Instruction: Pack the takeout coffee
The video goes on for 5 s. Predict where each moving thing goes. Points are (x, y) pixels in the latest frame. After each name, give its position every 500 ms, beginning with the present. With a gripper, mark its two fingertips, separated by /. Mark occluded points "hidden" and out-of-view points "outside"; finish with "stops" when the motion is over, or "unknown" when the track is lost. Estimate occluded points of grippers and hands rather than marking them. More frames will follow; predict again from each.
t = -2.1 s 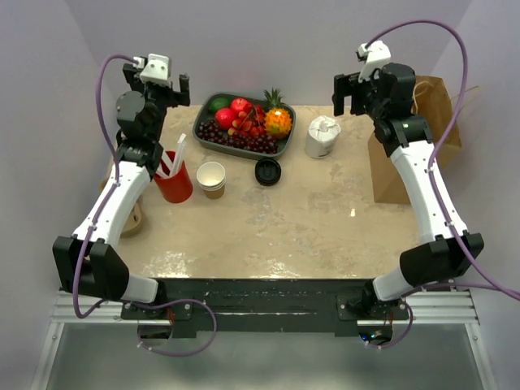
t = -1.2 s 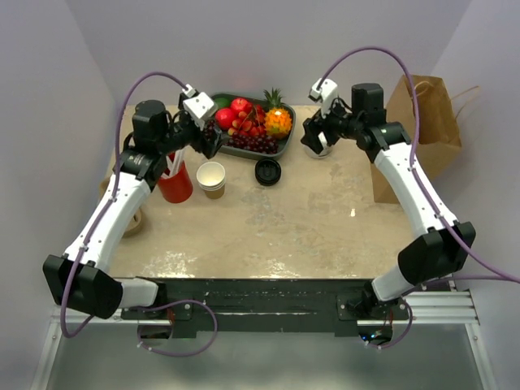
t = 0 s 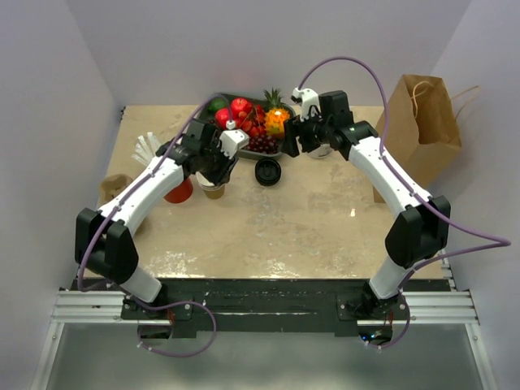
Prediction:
robot's left gripper: (223, 175)/(229, 180) (224, 174)/(230, 178) (223, 176)/(228, 180) (223, 178)/(226, 180) (222, 178)/(225, 180) (222, 179)/(224, 181) (222, 179)/(224, 181) (222, 179)/(222, 179) (218, 169)/(218, 169) (212, 170)/(212, 170) (212, 169)/(212, 169)
robot's right gripper: (282, 149)/(299, 141) (284, 147)/(301, 138) (284, 147)/(301, 138) (284, 149)/(301, 139) (284, 149)/(301, 140) (284, 148)/(301, 139) (284, 148)/(301, 139) (284, 148)/(301, 138) (277, 149)/(295, 141) (231, 169)/(246, 166) (220, 166)/(234, 167)

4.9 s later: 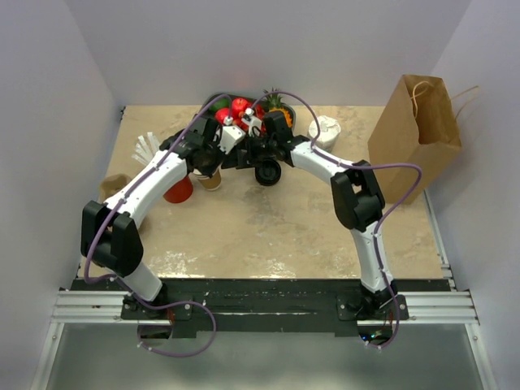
brown paper coffee cup: (208, 171) (207, 169) (207, 164) (223, 170) (239, 181) (256, 214) stops
robot's left gripper: (212, 169)/(212, 169) (213, 165)/(213, 165) (213, 163)/(213, 163) (210, 137)/(210, 137) (240, 186)/(240, 186) (256, 217)/(256, 217) (255, 216)/(256, 218) (246, 168)/(254, 187) (204, 128)/(225, 141) stops
robot's right gripper: (222, 167)/(236, 167) (218, 162)/(231, 164) (219, 167)/(232, 170) (223, 153)/(236, 156) (283, 120)/(302, 111) (297, 144)/(319, 131) (297, 146)/(319, 132) (294, 157)/(311, 140) (272, 184)/(275, 167) (268, 185)/(270, 170) (265, 184)/(265, 174)

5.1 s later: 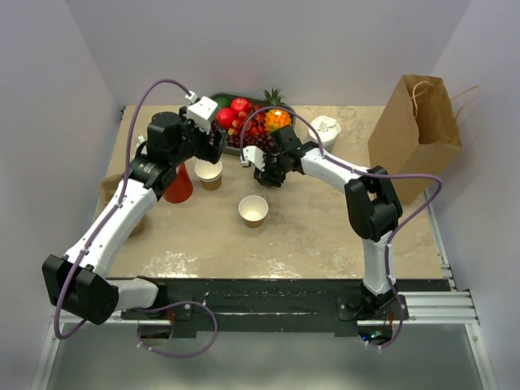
black plastic cup lid: (268, 171) (268, 171) (267, 165) (267, 155) (265, 154) (264, 162) (263, 163) (260, 164) (257, 160) (257, 190) (253, 204)
robot's left gripper: (205, 130)/(226, 143) (205, 130)/(227, 143) (207, 130)/(227, 143) (214, 149)/(226, 170) (246, 154)/(245, 175) (262, 164)/(257, 179) (265, 166)/(262, 174) (263, 166)/(262, 172) (248, 152)/(251, 158) (252, 186)/(254, 188) (247, 198)/(249, 199)
robot's right gripper: (265, 184)/(266, 174) (263, 183)/(264, 177) (265, 182)/(265, 181) (266, 155)/(266, 153) (265, 171)/(265, 169) (265, 174)/(265, 172) (264, 174)/(264, 173) (270, 169)/(270, 161) (284, 138)/(292, 127) (274, 164)/(282, 157) (264, 183)/(271, 175)

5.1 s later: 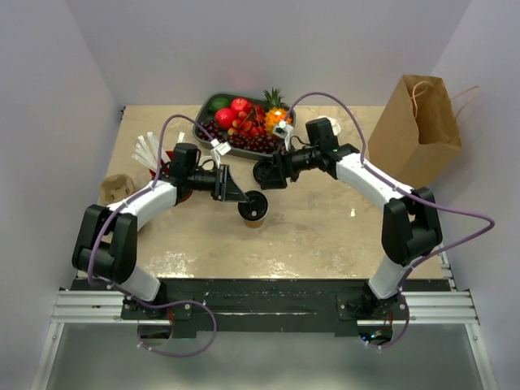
brown paper coffee cup: (253, 211) (253, 212) (253, 213) (253, 213) (254, 213) (256, 214) (256, 214) (258, 217) stops
black plastic cup lid: (253, 206) (253, 206) (253, 205) (252, 205) (252, 206) (255, 209) (256, 210) (258, 213) stops
robot's left gripper: (247, 199)/(248, 199) (247, 198)/(249, 199) (246, 198)/(249, 198) (244, 197)/(249, 197) (241, 196)/(248, 197) (245, 200)/(253, 202) (245, 197)/(253, 200) (250, 201)/(257, 204) (246, 194)/(253, 199) (248, 197)/(255, 201) (253, 205)/(259, 209)
robot's right gripper: (261, 188)/(268, 179) (260, 201)/(267, 192) (259, 202)/(266, 193) (258, 203)/(265, 195) (256, 200)/(264, 192) (256, 199)/(264, 192) (258, 201)/(266, 194) (259, 201)/(268, 194) (264, 207)/(271, 198) (266, 206)/(273, 198) (266, 213)/(273, 206)

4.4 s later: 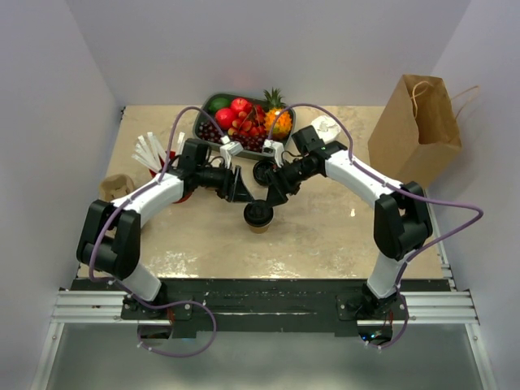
robot's left gripper: (248, 196)/(254, 200) (253, 203)/(260, 207) (254, 210)/(259, 214) (257, 212)/(261, 215) (257, 211)/(261, 215) stops
robot's right gripper: (266, 207)/(273, 198) (265, 212)/(272, 205) (268, 217)/(274, 212) (267, 221)/(270, 216) (267, 221)/(271, 217) (268, 221)/(272, 216) (275, 220)/(279, 215) (276, 222)/(280, 219) (275, 222)/(279, 220) stops

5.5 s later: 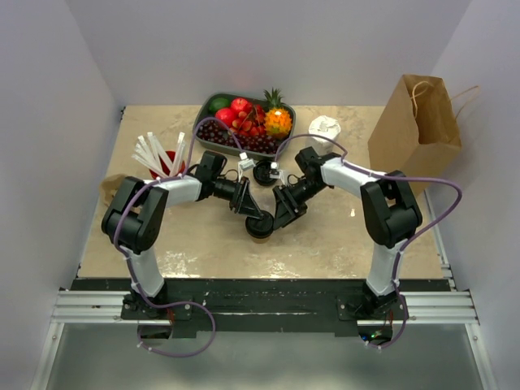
black plastic cup lid: (260, 224) (259, 224) (257, 219) (257, 219) (258, 219) (259, 219) (261, 219) (262, 216) stops
robot's left gripper: (260, 214)/(262, 217) (260, 212)/(262, 216) (255, 202)/(258, 208) (243, 206)/(247, 212) (240, 223)/(242, 229) (247, 222)/(252, 229) (248, 227)/(256, 232) (249, 230)/(257, 235) (236, 218)/(244, 232) (220, 175)/(235, 192) (196, 158)/(219, 170)
robot's right gripper: (275, 229)/(282, 227) (275, 228)/(282, 223) (273, 223)/(279, 216) (272, 213)/(277, 207) (268, 208)/(273, 205) (261, 209)/(266, 206) (260, 212)/(265, 209) (261, 211)/(265, 207) (273, 201)/(279, 186) (265, 220)/(259, 194) (263, 228)/(252, 204)

